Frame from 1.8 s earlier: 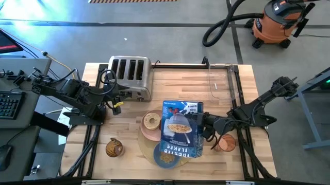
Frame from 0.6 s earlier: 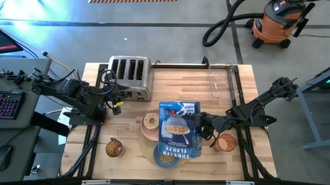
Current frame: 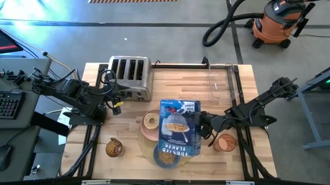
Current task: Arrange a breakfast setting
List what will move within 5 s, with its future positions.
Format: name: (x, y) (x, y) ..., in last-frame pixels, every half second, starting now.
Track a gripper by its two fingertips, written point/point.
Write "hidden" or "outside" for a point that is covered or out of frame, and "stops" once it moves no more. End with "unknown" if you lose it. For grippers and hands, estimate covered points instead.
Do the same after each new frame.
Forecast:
blue Frosted Flakes cereal bag: (179, 127) (180, 126) (180, 125) (180, 123) (178, 113) (176, 102) (176, 85) (181, 72) (183, 67) stops
robot's right gripper: (188, 115)/(184, 115) (190, 115)/(186, 113) (194, 116)/(190, 111) (195, 117)/(192, 109) (192, 115)/(192, 106) (187, 106)/(190, 97) (185, 96)/(191, 90) (182, 89)/(189, 85) (181, 84)/(189, 83) (178, 83)/(185, 83) (177, 83)/(184, 83)

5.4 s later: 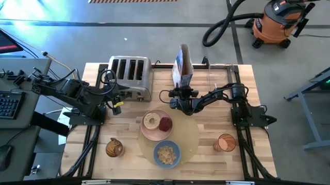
robot's left gripper: (130, 88)/(131, 94) (130, 88)/(131, 94) (130, 88)/(131, 94) (130, 88)/(131, 94) (130, 88)/(131, 94) (130, 88)/(131, 94) (130, 88)/(131, 94) (130, 88)/(131, 94) (131, 89)/(132, 95) (134, 107)/(134, 112) (123, 122)/(123, 127)
robot's right gripper: (177, 84)/(184, 84) (174, 85)/(184, 85) (173, 87)/(184, 87) (172, 90)/(183, 90) (171, 96)/(183, 94) (173, 101)/(186, 97) (175, 106)/(186, 96) (179, 102)/(190, 91) (179, 102)/(190, 90) (179, 106)/(189, 93) (179, 106)/(190, 93)

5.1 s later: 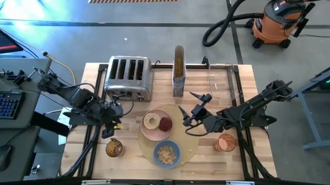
robot's left gripper: (121, 123)/(121, 128) (115, 128)/(115, 133) (112, 131)/(112, 136) (112, 134)/(112, 139) (113, 137)/(113, 142) (115, 137)/(115, 142) stops

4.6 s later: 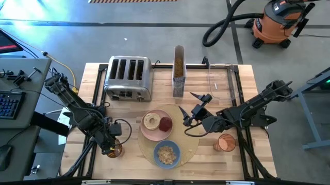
metal spoon: (117, 146) (119, 140) (120, 134) (124, 127) (139, 117) (155, 106) (161, 105) (167, 104) (171, 103) stops
robot's left gripper: (115, 139)/(115, 139) (114, 140)/(114, 140) (111, 129)/(111, 129) (119, 120)/(119, 120) (134, 111)/(134, 111) (150, 101)/(150, 101) (160, 98)/(160, 98) (164, 98)/(164, 98) stops
robot's right gripper: (179, 106)/(190, 93) (179, 106)/(190, 93) (179, 106)/(190, 93) (174, 118)/(181, 104) (171, 119)/(176, 105) (167, 114)/(172, 100) (167, 112)/(172, 98) (168, 110)/(173, 97) (169, 108)/(172, 101) (170, 105)/(171, 104) (171, 107)/(172, 107)

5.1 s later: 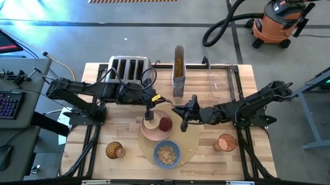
metal spoon: (172, 105) (176, 107) (182, 111) (190, 116) (189, 117) (187, 122) (185, 129) (184, 135) (183, 139) stops
robot's right gripper: (172, 108)/(172, 108) (176, 111)/(176, 111) (181, 115)/(181, 114) (190, 120)/(190, 120) (188, 123)/(188, 122) (185, 127)/(185, 127) (182, 135)/(182, 135) (182, 140)/(182, 140) (181, 144)/(181, 144) stops

